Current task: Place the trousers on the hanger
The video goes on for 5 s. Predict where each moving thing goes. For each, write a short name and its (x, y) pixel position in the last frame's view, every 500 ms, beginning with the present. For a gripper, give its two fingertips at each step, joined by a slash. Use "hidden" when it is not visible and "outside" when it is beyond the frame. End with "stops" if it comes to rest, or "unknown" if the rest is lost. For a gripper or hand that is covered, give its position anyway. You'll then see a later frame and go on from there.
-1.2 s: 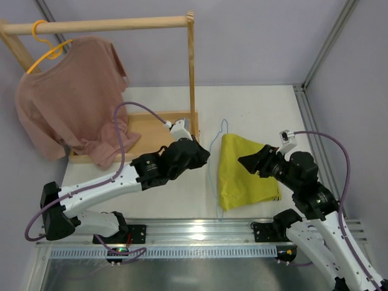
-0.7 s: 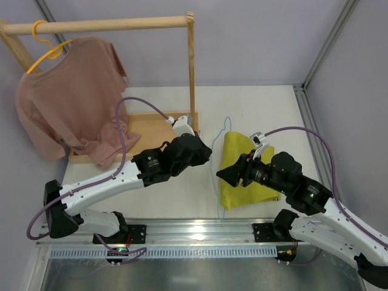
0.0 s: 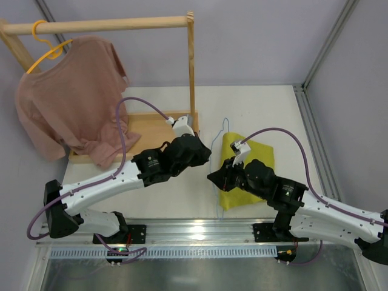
yellow-green trousers: (245, 172) (244, 172) (246, 172) (241, 173) (231, 173) (198, 169) (165, 164) (150, 156) (147, 150) (146, 135) (146, 121)
light blue wire hanger: (217, 165) (217, 165) (220, 165) (216, 164) (209, 161) (182, 155) (155, 149) (139, 140) (134, 131) (132, 114) (135, 99)
robot's left gripper: (210, 151)/(210, 151) (211, 149)/(214, 148) (213, 148)/(216, 148) (213, 149)/(213, 149) (203, 141)/(203, 141) (168, 132)/(168, 132) (153, 121)/(153, 121) (136, 112)/(136, 112) (132, 97)/(132, 97) (129, 73)/(129, 73) (132, 60)/(132, 60)
robot's right gripper: (208, 175)/(210, 175) (208, 172)/(208, 172) (208, 171)/(208, 171) (210, 173)/(215, 172) (229, 182)/(233, 182) (206, 188)/(211, 187) (166, 172)/(171, 171) (151, 163)/(157, 162) (148, 156)/(154, 155) (143, 143)/(149, 142) (139, 139)/(146, 138)

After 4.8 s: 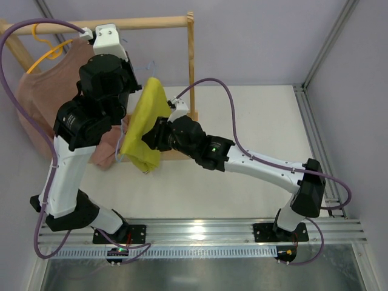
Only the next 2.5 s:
yellow-green trousers: (146, 125) (146, 115) (159, 94) (147, 105) (152, 104) (152, 105)
light blue wire hanger: (133, 104) (136, 90) (139, 71) (134, 79) (137, 75) (138, 74)
robot's left gripper: (129, 67)/(130, 67) (136, 53)/(136, 53) (133, 34)/(133, 34) (129, 37)/(129, 37) (113, 42)/(140, 37) (112, 72)/(140, 67)
robot's right gripper: (143, 138)/(149, 138) (138, 140)/(144, 139) (160, 163)/(165, 161) (172, 165)/(176, 163) (182, 166)/(189, 162) (225, 155)/(242, 152)

